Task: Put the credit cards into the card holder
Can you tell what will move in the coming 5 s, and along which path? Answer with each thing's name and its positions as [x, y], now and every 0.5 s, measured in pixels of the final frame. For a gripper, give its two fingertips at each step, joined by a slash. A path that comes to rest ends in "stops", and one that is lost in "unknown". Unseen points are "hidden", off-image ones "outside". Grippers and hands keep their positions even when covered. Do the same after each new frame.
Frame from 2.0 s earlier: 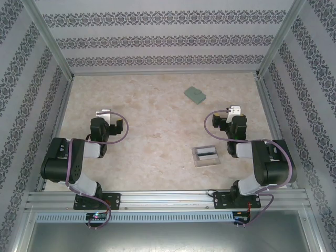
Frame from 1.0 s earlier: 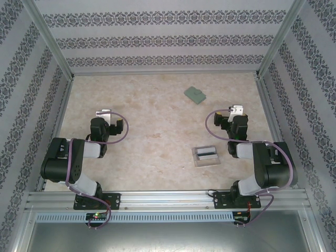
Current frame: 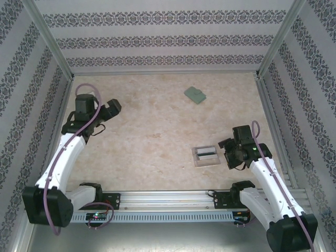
clear plastic tray with cards: [206, 156] [206, 156] [200, 151] [189, 142] [169, 129] [164, 127] stops
green card holder wallet: [195, 95] [195, 95] [195, 95] [195, 95] [195, 95] hidden [195, 95] [193, 94] [193, 95] [190, 110] [184, 129]
robot's left gripper: [101, 114]/[117, 105] [122, 112]/[138, 111] [122, 112]/[138, 111] [119, 111]/[136, 110] [117, 111]/[135, 110] [117, 111]/[134, 111] [116, 111]/[134, 111] [116, 111]/[133, 111] [116, 111]/[134, 112] [117, 111]/[135, 112] [122, 114]/[139, 114]
robot's right gripper: [221, 147]/[227, 160] [213, 160]/[217, 170] [209, 164]/[210, 167] [197, 143]/[197, 143] [178, 128]/[179, 128] [175, 115]/[181, 115] [200, 95]/[207, 100] [196, 99]/[200, 103] [197, 100]/[197, 101] [197, 107]/[197, 108] [187, 138]/[194, 142]

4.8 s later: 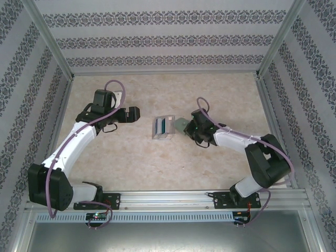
green card holder wallet: [184, 127] [184, 132] [182, 130] [181, 129] [180, 128] [180, 128] [174, 132] [168, 138] [161, 142] [158, 142] [162, 143]
robot's left gripper: [121, 113]/[138, 113] [123, 114]/[139, 114] [129, 123]/[144, 120] [134, 150]/[147, 146] [142, 156]/[156, 154] [145, 157]/[158, 157] [151, 157]/[163, 156] [153, 163]/[164, 159] [160, 148]/[163, 145] [158, 146]/[159, 145] [163, 150]/[163, 149]
robot's right gripper: [187, 130]/[188, 131] [194, 129]/[201, 132] [189, 136]/[190, 137] [186, 140]/[190, 142] [184, 137]/[189, 139] [183, 134]/[184, 134] [190, 148]/[190, 148] [174, 156]/[174, 156] [168, 150]/[168, 150] [168, 151]/[171, 153] [166, 148]/[172, 150]

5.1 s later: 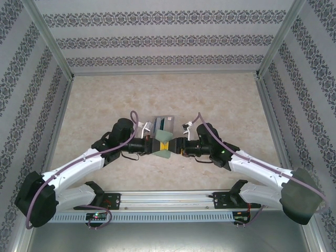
green card holder wallet: [163, 144] [165, 140] [164, 141] [160, 144] [159, 147] [160, 149] [167, 158] [165, 158] [163, 158] stops
robot's left gripper: [164, 148]/[164, 148] [161, 147]/[166, 145] [160, 145]/[160, 144] [157, 146]/[157, 145] [156, 149]/[156, 149] [156, 150]/[156, 150] [150, 161]/[159, 158] [154, 157]/[165, 154] [154, 158]/[162, 156] [155, 157]/[155, 157] [151, 156]/[151, 156]
robot's right gripper: [166, 146]/[171, 149] [171, 142]/[171, 142] [169, 144]/[170, 145] [167, 145]/[175, 146] [159, 147]/[166, 147] [169, 146]/[169, 146] [180, 153]/[181, 153] [176, 151]/[176, 151] [169, 150]/[169, 150] [171, 152]/[175, 152] [175, 152]/[184, 151]

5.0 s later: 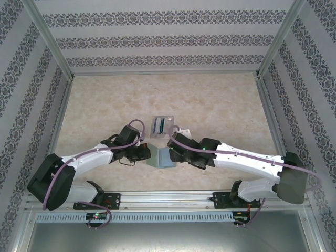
robot's right gripper: [174, 152]/[184, 151] [162, 159]/[172, 158] [163, 161]/[171, 161] [162, 160]/[171, 161] [167, 159]/[176, 161] [168, 161]/[176, 162] [168, 160]/[176, 161] [169, 162]/[174, 162] [171, 159]/[175, 160] [172, 161]/[175, 161] [171, 161]/[172, 161]

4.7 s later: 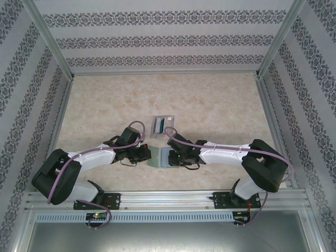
robot's left gripper: [151, 157]/[151, 157] [151, 157]/[152, 157] [152, 158]/[152, 158] [152, 158]/[152, 158] [154, 158]/[154, 158] [150, 158]/[154, 157] [145, 156]/[154, 152] [142, 155]/[150, 151] [130, 143]/[139, 138] [124, 145]/[136, 140] [125, 146]/[136, 141]
robot's right gripper: [171, 161]/[173, 161] [170, 161]/[172, 161] [165, 160]/[170, 160] [163, 160]/[171, 161] [156, 158]/[162, 159] [154, 157]/[159, 159] [153, 152]/[157, 153] [151, 152]/[157, 153] [140, 145]/[145, 146] [159, 125]/[166, 127] [161, 123]/[170, 125]

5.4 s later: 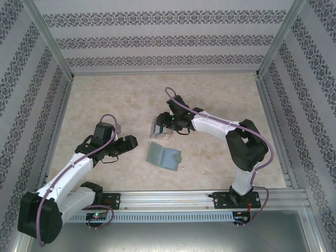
clear plastic tray with cards: [162, 127] [160, 127] [159, 128] [159, 128] [159, 128] [159, 128] [159, 128] [159, 128] [158, 127] [154, 126] [152, 125]
robot's left gripper: [125, 148]/[136, 143] [125, 150]/[137, 145] [126, 152]/[137, 147] [127, 152]/[138, 147] [131, 146]/[144, 142] [147, 124]/[166, 126] [152, 123]/[170, 127] [152, 124]/[165, 127] [149, 126]/[159, 128] [147, 123]/[153, 125] [147, 121]/[151, 122]
robot's right gripper: [159, 123]/[168, 125] [157, 124]/[163, 127] [158, 124]/[160, 125] [163, 123]/[163, 123] [167, 123]/[174, 126] [206, 125]/[225, 129] [220, 131]/[240, 135] stops

